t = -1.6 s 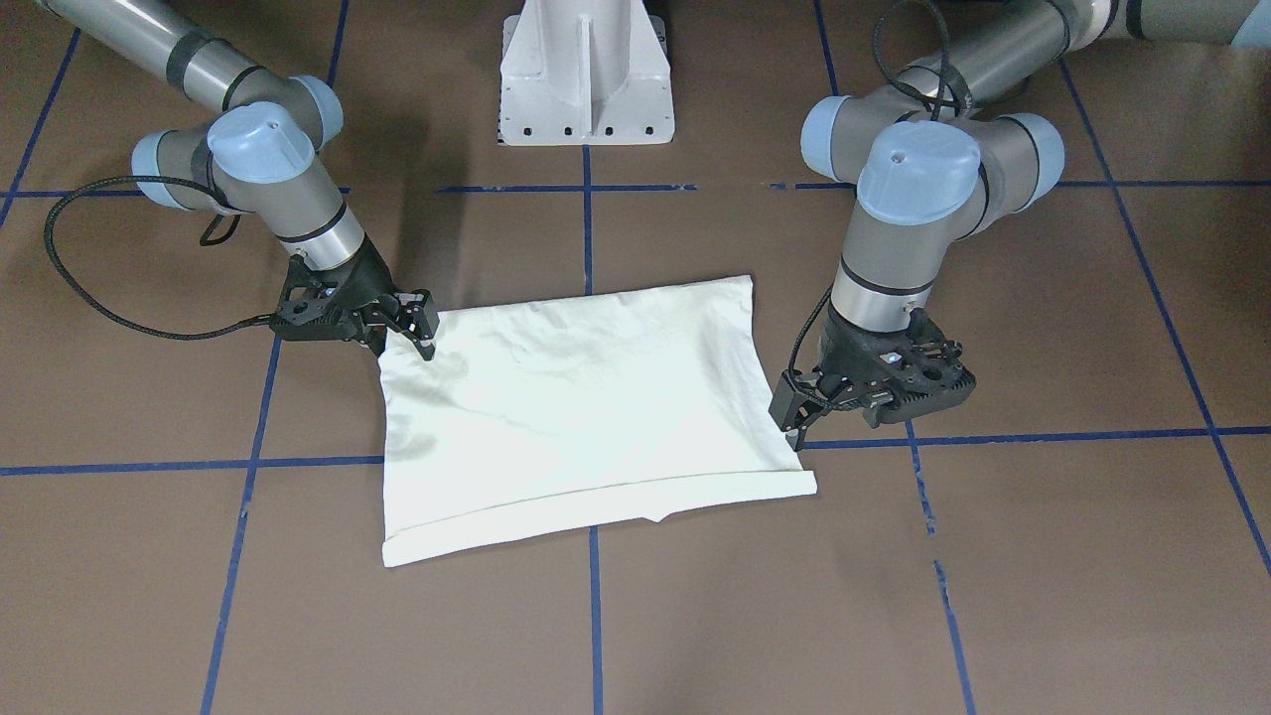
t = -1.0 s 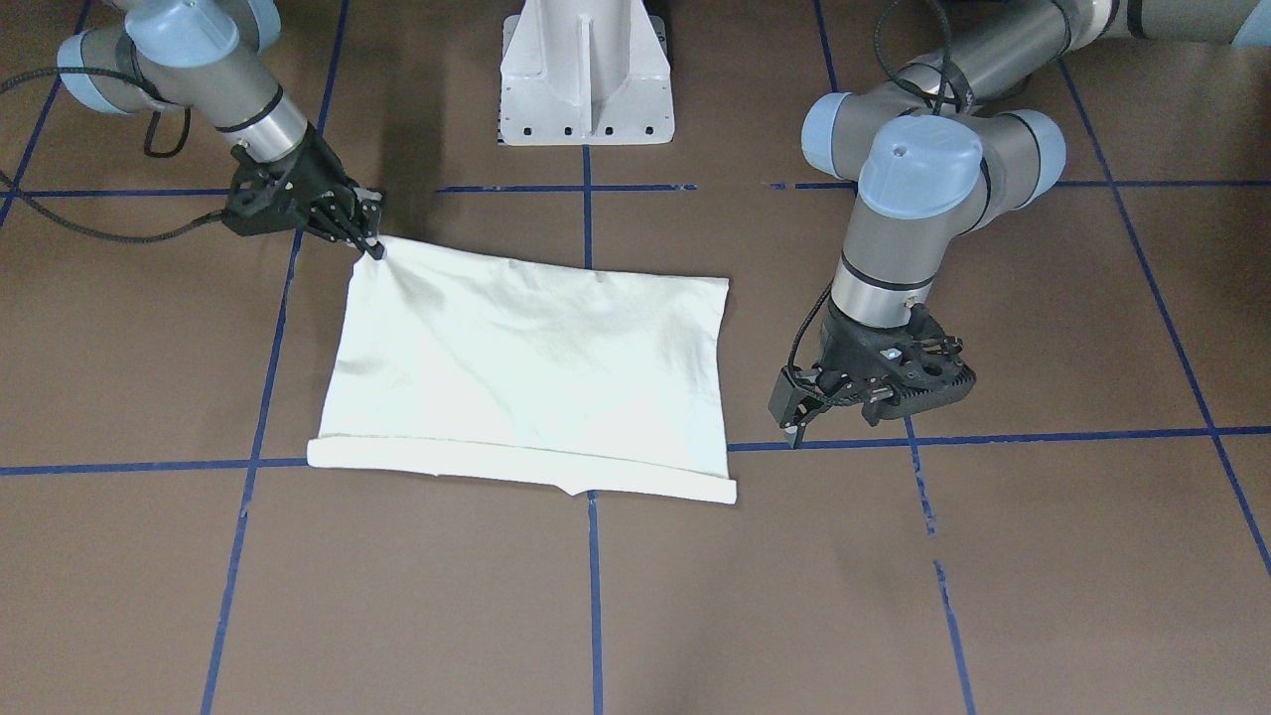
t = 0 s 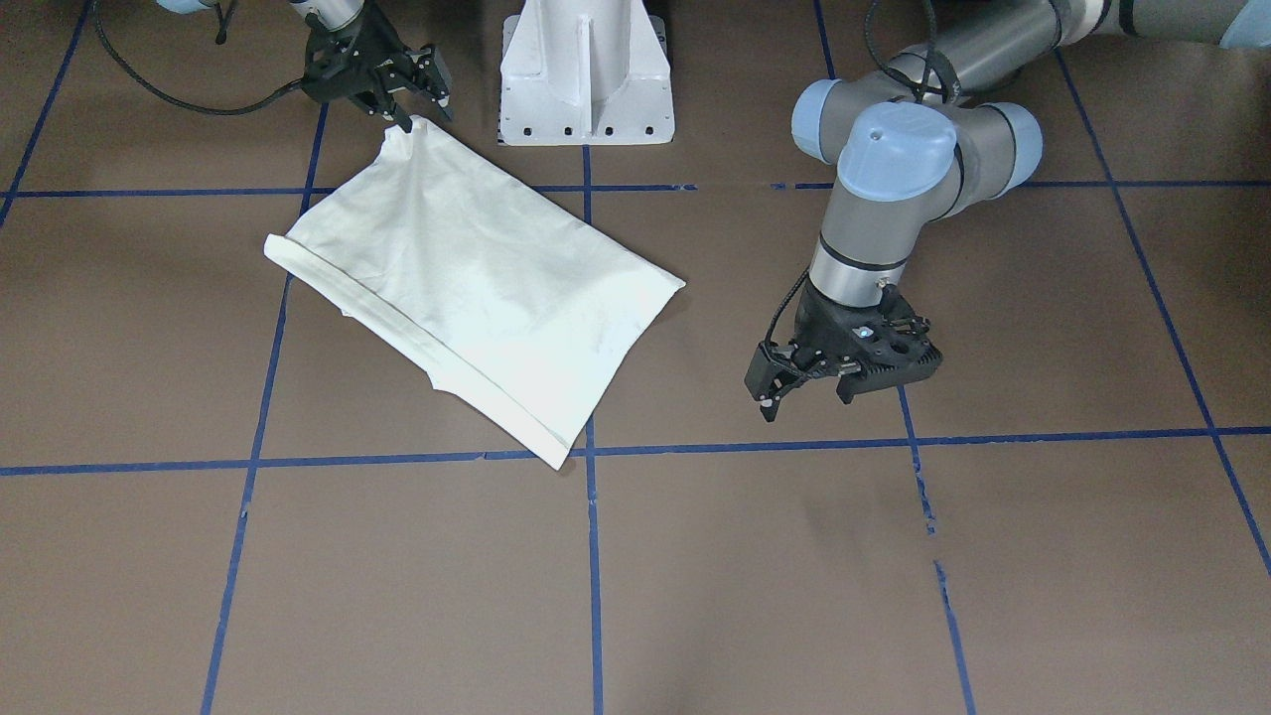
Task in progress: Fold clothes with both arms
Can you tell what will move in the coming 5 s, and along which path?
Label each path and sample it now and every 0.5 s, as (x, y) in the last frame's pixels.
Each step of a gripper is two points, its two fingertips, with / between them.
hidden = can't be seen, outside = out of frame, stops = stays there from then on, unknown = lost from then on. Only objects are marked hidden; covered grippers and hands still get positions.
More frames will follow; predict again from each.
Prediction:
white cloth: (481, 290) (481, 290) (481, 290) (481, 290) (489, 295) (539, 327) (574, 360) (597, 396) (606, 409) stops
robot's left gripper: (838, 405)/(766, 421) (726, 278)/(667, 291) (680, 257)/(634, 271) (668, 275)/(629, 287) (654, 285)/(648, 287) (692, 335)/(691, 336) (713, 486)/(712, 487) (732, 544)/(722, 548) (794, 504)/(729, 522) (827, 400)/(754, 406) (836, 369)/(763, 371)
robot's right gripper: (451, 121)/(415, 130) (470, 166)/(414, 184) (473, 201)/(416, 218) (473, 202)/(416, 219) (470, 204)/(413, 221) (467, 207)/(410, 224) (468, 206)/(411, 223) (467, 211)/(410, 227) (463, 243)/(402, 252) (511, 276)/(442, 276) (526, 289)/(459, 289)

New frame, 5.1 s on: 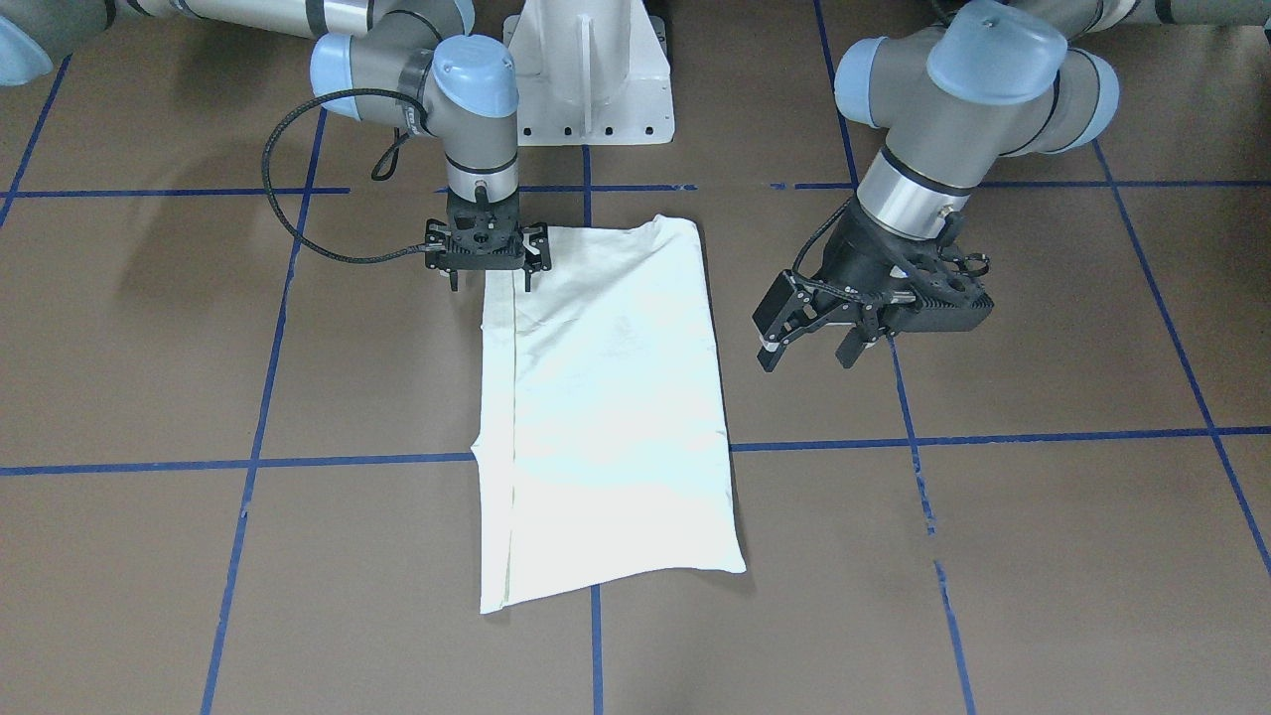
robot's left gripper: (836, 369)/(762, 371) (834, 368)/(761, 369) (833, 368)/(759, 370) (828, 367)/(755, 368) (822, 364)/(748, 364) (808, 355)/(736, 357) (733, 289)/(679, 306) (703, 251)/(659, 273) (703, 247)/(663, 267) (692, 235)/(657, 252) (676, 236)/(673, 238)
robot's right gripper: (526, 288)/(460, 288) (521, 281)/(456, 278) (512, 285)/(447, 281) (501, 291)/(434, 287) (451, 292)/(381, 290) (455, 282)/(383, 283) (504, 255)/(430, 260) (526, 248)/(454, 253) stops

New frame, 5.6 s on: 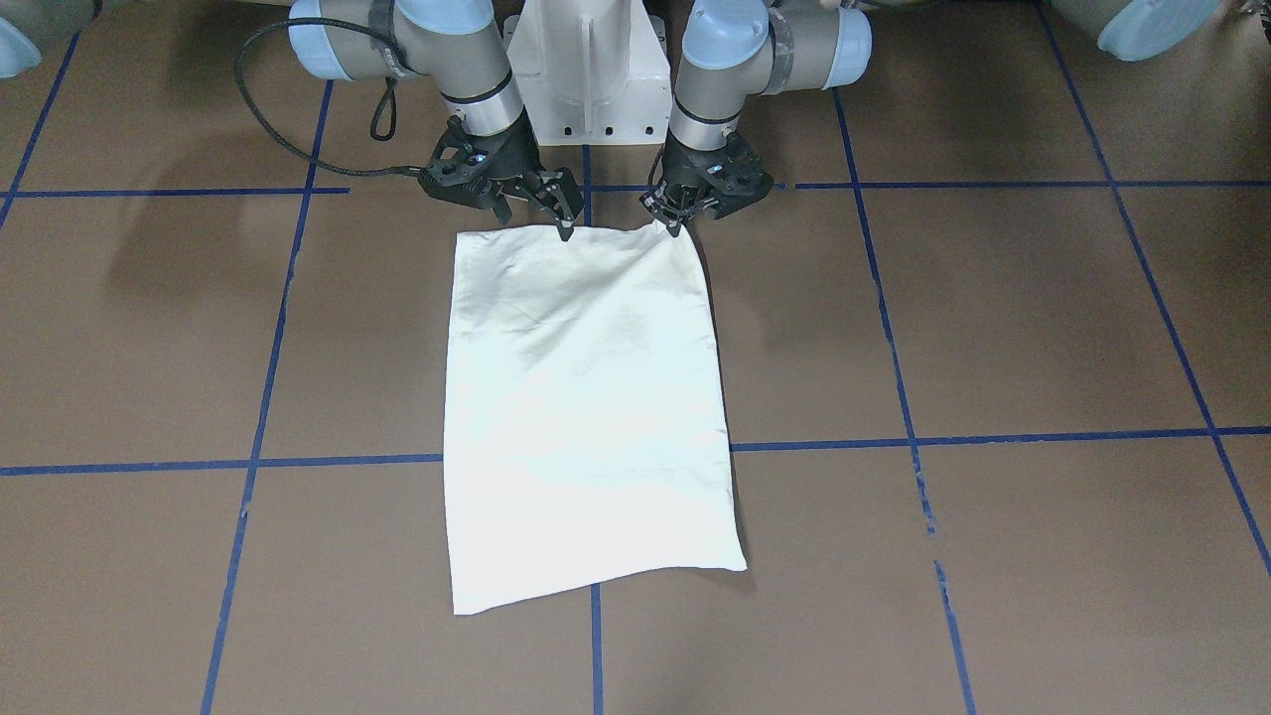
white cloth: (590, 411) (590, 410) (590, 408) (590, 407) (590, 406) (591, 401) (591, 386) (587, 341) (584, 303) (589, 343) (593, 384)
robot's left gripper: (673, 233)/(671, 234) (665, 222)/(662, 223) (664, 222)/(662, 223) (664, 223)/(663, 224) (665, 225)/(663, 226) (664, 224)/(662, 225) (661, 190)/(659, 191) (657, 111)/(655, 111) (660, 151)/(658, 151) (677, 308)/(675, 309) (700, 393)/(697, 395)
robot's right gripper: (568, 238)/(510, 224) (553, 258)/(504, 233) (541, 255)/(492, 227) (539, 254)/(497, 230) (534, 251)/(512, 239) (534, 247)/(532, 245) (534, 201)/(532, 200) (546, 127)/(544, 126) (515, 202)/(513, 201) (510, 315)/(507, 313) (521, 432)/(510, 427)

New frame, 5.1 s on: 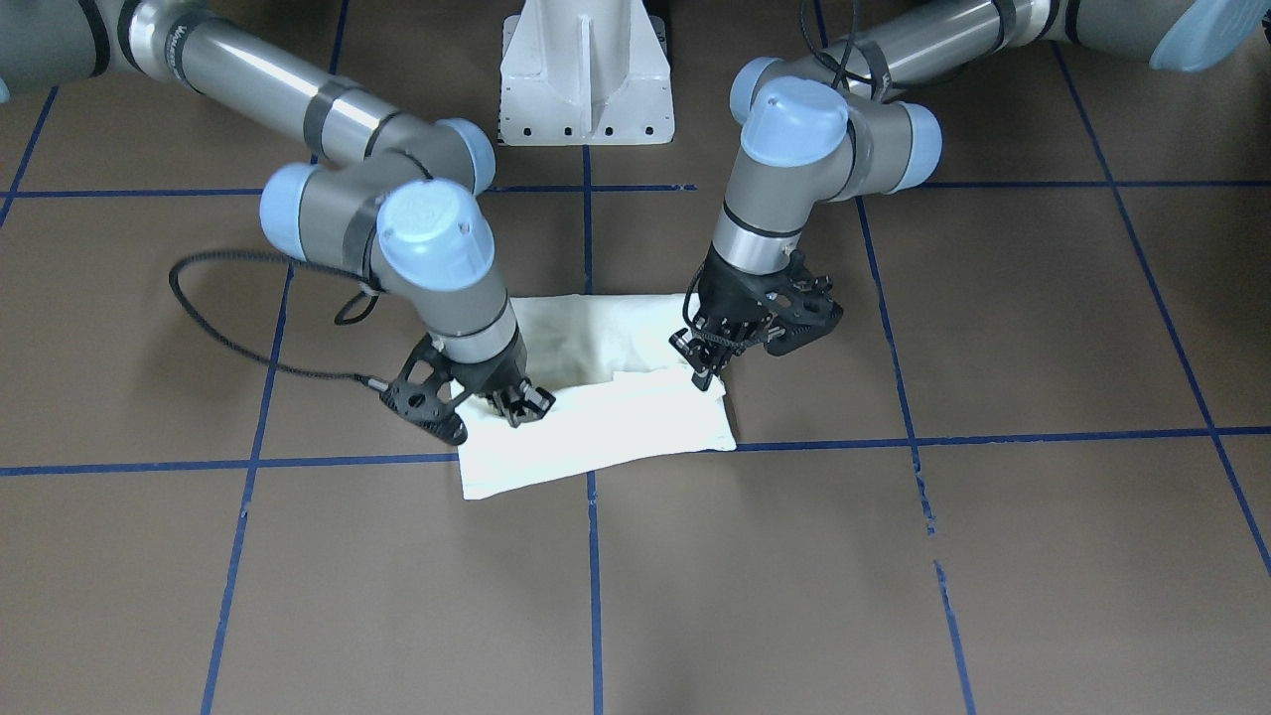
robot's left gripper: (702, 396)/(694, 399) (730, 396)/(675, 409) (706, 368)/(649, 373) (679, 335)/(624, 336) (679, 334)/(622, 332) (681, 336)/(624, 334) (702, 307)/(647, 303) (679, 254)/(625, 245) (698, 272)/(643, 266) (719, 298)/(663, 295) (700, 313)/(642, 309)
robot's right gripper: (521, 441)/(507, 434) (522, 473)/(459, 444) (414, 469)/(345, 445) (340, 473)/(269, 451) stops

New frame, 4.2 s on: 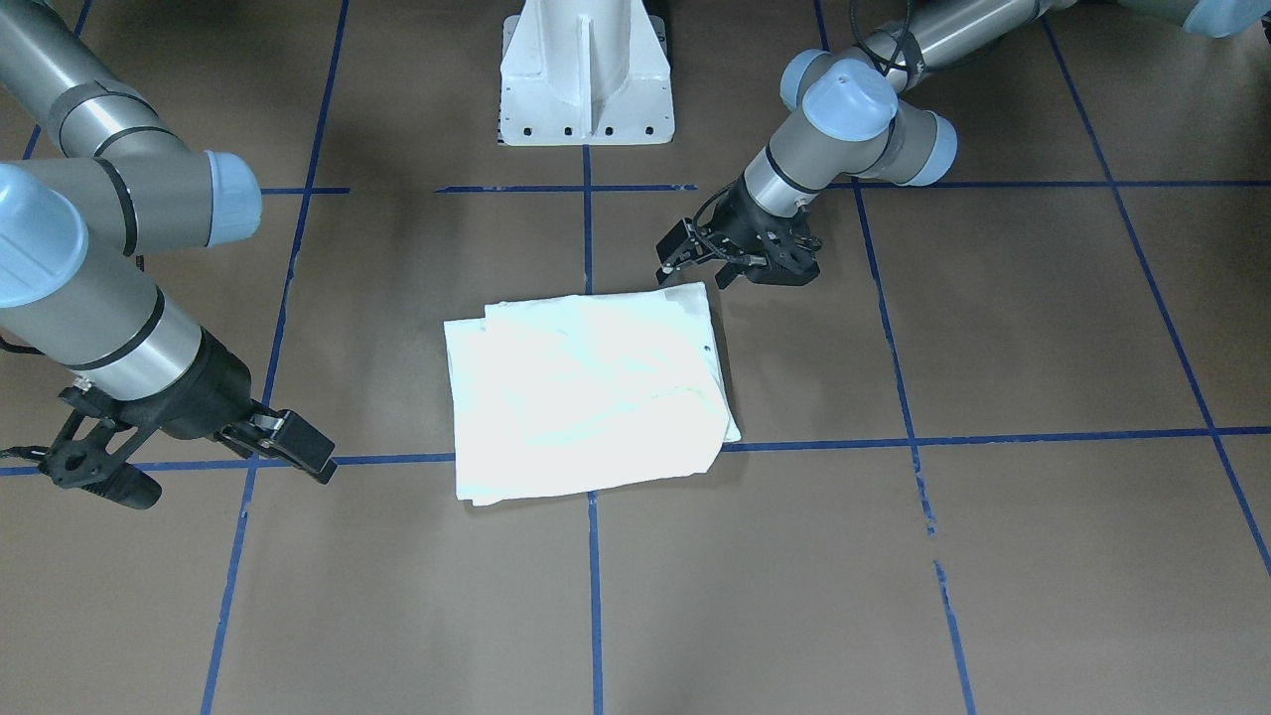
robot's left gripper: (712, 286)/(657, 283) (711, 308)/(655, 305) (693, 311)/(636, 306) (670, 283)/(614, 275) (653, 252)/(598, 241) (702, 238)/(648, 226) (856, 321)/(793, 309) (1133, 381)/(1045, 369) outside outside outside
robot's right gripper: (330, 476)/(259, 454) (331, 474)/(260, 452) (331, 474)/(259, 452) (329, 474)/(258, 452) (326, 475)/(255, 453) (317, 469)/(245, 448) (215, 476)/(136, 465) outside outside outside outside

